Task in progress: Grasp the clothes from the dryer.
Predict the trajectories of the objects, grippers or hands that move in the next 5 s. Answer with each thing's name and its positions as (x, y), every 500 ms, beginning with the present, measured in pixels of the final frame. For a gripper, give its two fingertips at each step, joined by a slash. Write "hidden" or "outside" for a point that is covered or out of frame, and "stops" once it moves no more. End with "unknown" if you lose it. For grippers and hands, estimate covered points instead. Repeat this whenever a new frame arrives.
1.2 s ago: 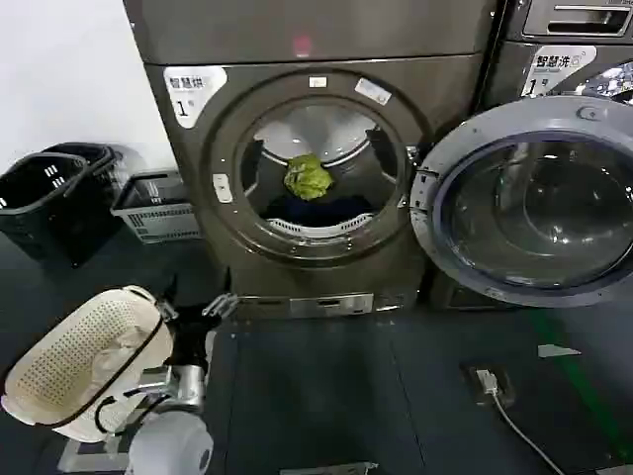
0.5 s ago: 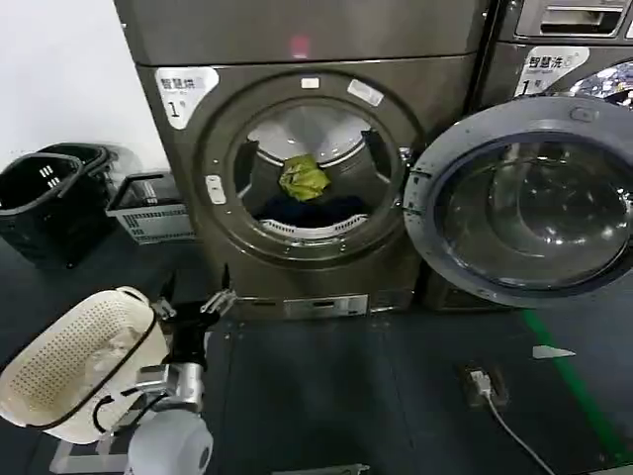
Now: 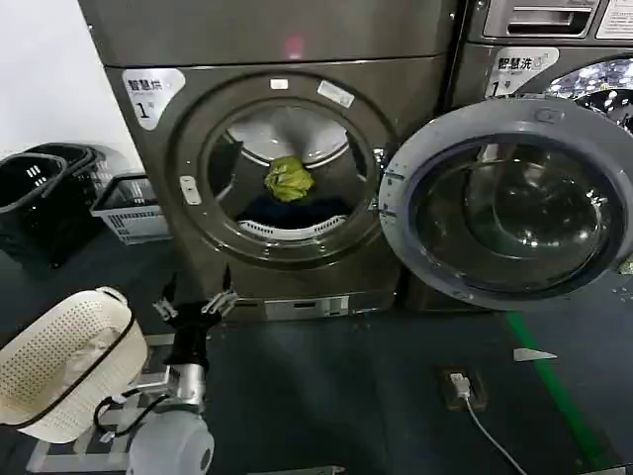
dark blue garment: (294, 213) (279, 214) (264, 215) (249, 216) (246, 230) (248, 244) (251, 254) stops
robot's left gripper: (188, 273)/(230, 269) (190, 272)/(231, 268) (192, 270)/(233, 266) (191, 266)/(234, 263) (191, 264)/(234, 261) (192, 265)/(234, 262) (198, 260)/(240, 257) (225, 221)/(259, 220) (242, 189)/(272, 190) (282, 211)/(302, 229) (272, 247)/(273, 273)

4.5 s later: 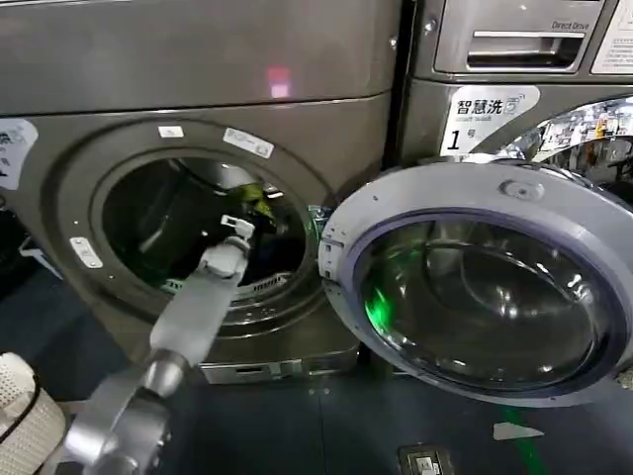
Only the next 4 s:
dark blue garment: (252, 257) (252, 257) (252, 257) (252, 257) (252, 256) (259, 240) (255, 220) (250, 222) (250, 223)
robot's left gripper: (282, 211)/(302, 229) (272, 247)/(273, 273) (251, 257)/(248, 282) (248, 271)/(248, 271) (256, 259)/(256, 259) (270, 215)/(270, 215) (239, 182)/(239, 182) (228, 187)/(228, 187) (228, 188)/(228, 188)

